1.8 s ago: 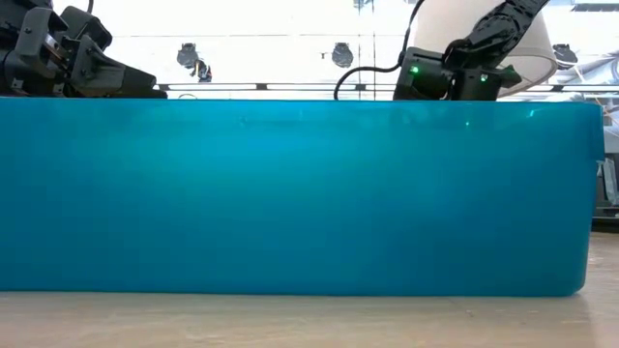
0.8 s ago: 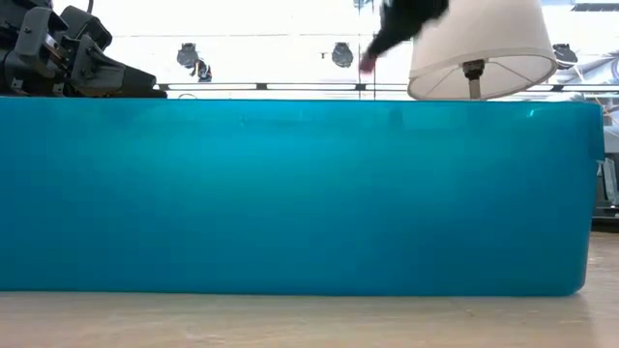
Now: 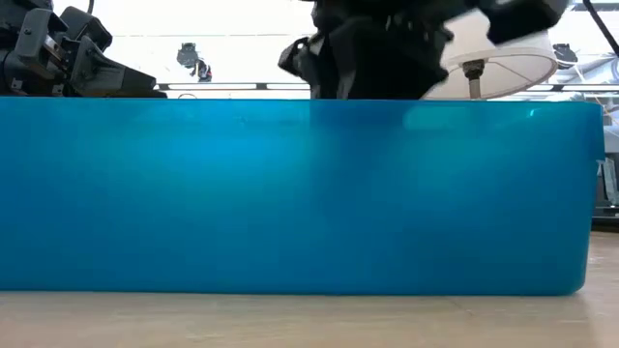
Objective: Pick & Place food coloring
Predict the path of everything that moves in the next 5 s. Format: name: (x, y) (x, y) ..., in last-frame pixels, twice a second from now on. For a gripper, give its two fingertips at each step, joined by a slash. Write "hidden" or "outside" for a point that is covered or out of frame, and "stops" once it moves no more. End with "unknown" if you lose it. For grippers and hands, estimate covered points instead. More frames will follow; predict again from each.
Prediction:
lamp with white shade: (482, 50) (482, 50) (482, 50) (482, 50) (482, 50) (481, 50) (498, 52) (507, 51) (506, 48) (495, 46) (486, 50)
robot's right gripper: (322, 198)/(315, 195) (333, 237)/(324, 232) (343, 237)/(322, 227) (379, 19)/(365, 30) (406, 35)/(408, 34) (395, 131)/(401, 128) (396, 165)/(405, 164) (374, 155)/(383, 156) (364, 146)/(373, 147) (388, 186)/(399, 185) (430, 216)/(444, 217)

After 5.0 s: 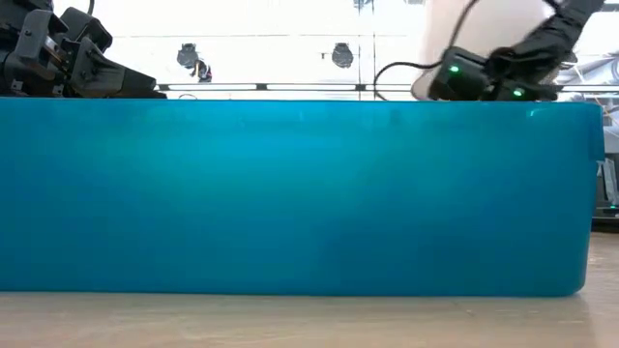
robot's right gripper: (430, 216)/(444, 217) (437, 182)/(450, 188) (422, 181)/(436, 184) (405, 191)/(419, 193) (399, 180)/(413, 183) (395, 183)/(409, 185) (395, 184)/(409, 187) (390, 185)/(403, 187) (392, 185)/(402, 187) (393, 185)/(399, 185) (372, 160)/(376, 161)

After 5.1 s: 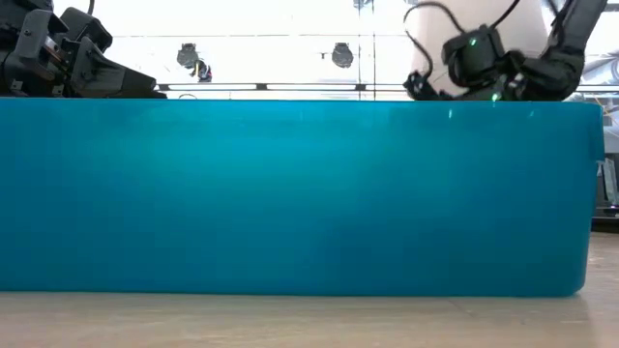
green food coloring bottle: hidden (341, 77) (312, 58) (265, 90) (245, 144) (244, 166) hidden hidden hidden hidden hidden
robot's right gripper: (370, 149)/(375, 150) (360, 92)/(363, 94) (316, 19)/(317, 26) (252, 64)/(252, 72) (237, 132)/(239, 138) (245, 148)/(246, 153) (250, 142)/(253, 155) (329, 128)/(334, 128) (375, 191)/(384, 189) (373, 211)/(382, 210) (366, 233)/(374, 233)

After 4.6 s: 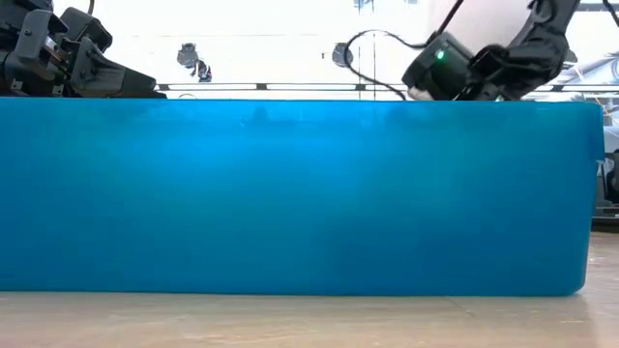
red bottle with white cap: hidden hidden hidden hidden hidden (415, 67) (416, 62) (412, 66) (408, 71) (403, 75) (404, 77)
robot's left gripper: (171, 95)/(160, 81) (171, 95)/(160, 81) (171, 95)/(160, 81) (171, 95)/(160, 81) (171, 95)/(160, 81) (174, 77)/(165, 61) (181, 73)/(176, 58) (272, 76)/(277, 69) (361, 64)/(366, 54) (389, 75)/(396, 64) (397, 77)/(406, 68)
robot's right gripper: (373, 219)/(382, 218) (364, 235)/(373, 234) (366, 243)/(371, 242) (367, 227)/(369, 226) (386, 124)/(386, 125) (406, 76)/(402, 79) (406, 70)/(402, 74) (394, 81)/(391, 84) stops

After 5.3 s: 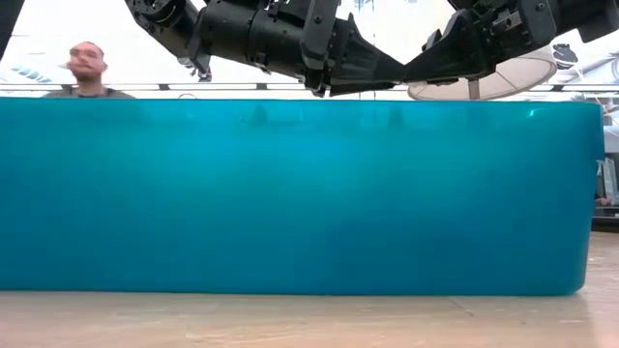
red bottle with white cap: (404, 77) (401, 80) (401, 81) (392, 70) (365, 39) (333, 10) (330, 16) (327, 22) (324, 28) (325, 31) (326, 34)
robot's left gripper: (397, 77)/(406, 69) (395, 78)/(404, 72) (396, 77)/(403, 72) (393, 72)/(396, 72) (363, 48)/(365, 47) (326, 9)/(326, 5) (320, 24)/(320, 21) (321, 28)/(321, 25) (321, 28)/(321, 25) (323, 35)/(323, 32) (323, 36)/(323, 33)
robot's right gripper: (392, 86)/(390, 88) (395, 91)/(392, 93) (394, 90)/(392, 92) (396, 91)/(392, 95) (400, 89)/(396, 93) (384, 88)/(386, 89) (347, 32)/(347, 39) (343, 28)/(342, 37) (342, 26)/(342, 37) (317, 43)/(319, 50) (328, 47)/(329, 54)

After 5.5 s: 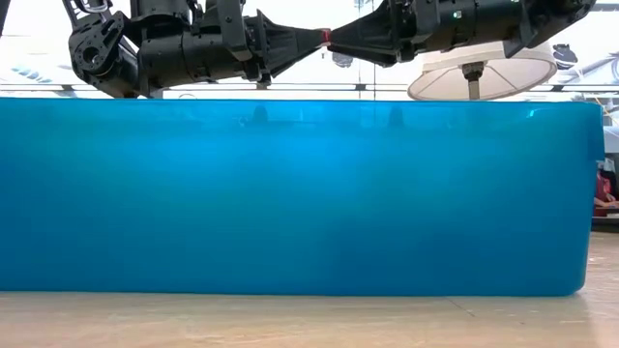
red bottle with white cap: (327, 38) (327, 38) (333, 30) (343, 0) (315, 85) hidden hidden hidden hidden hidden hidden
robot's left gripper: (323, 36)/(323, 33) (323, 37)/(323, 34) (319, 28)/(318, 17) (275, 39)/(277, 25) (269, 54)/(275, 44) (269, 57)/(275, 47) (269, 58)/(275, 47) (270, 60)/(275, 49) (270, 61)/(275, 50) (269, 68)/(275, 56) (269, 71)/(274, 59)
robot's right gripper: (328, 46)/(329, 53) (328, 45)/(328, 50) (334, 41)/(333, 43) (350, 7)/(346, 9) (323, 121)/(318, 120) (353, 184)/(346, 183) (363, 234)/(356, 232) (369, 247)/(342, 239) (317, 93)/(297, 98) (359, 5)/(351, 17) (366, 147)/(369, 150)

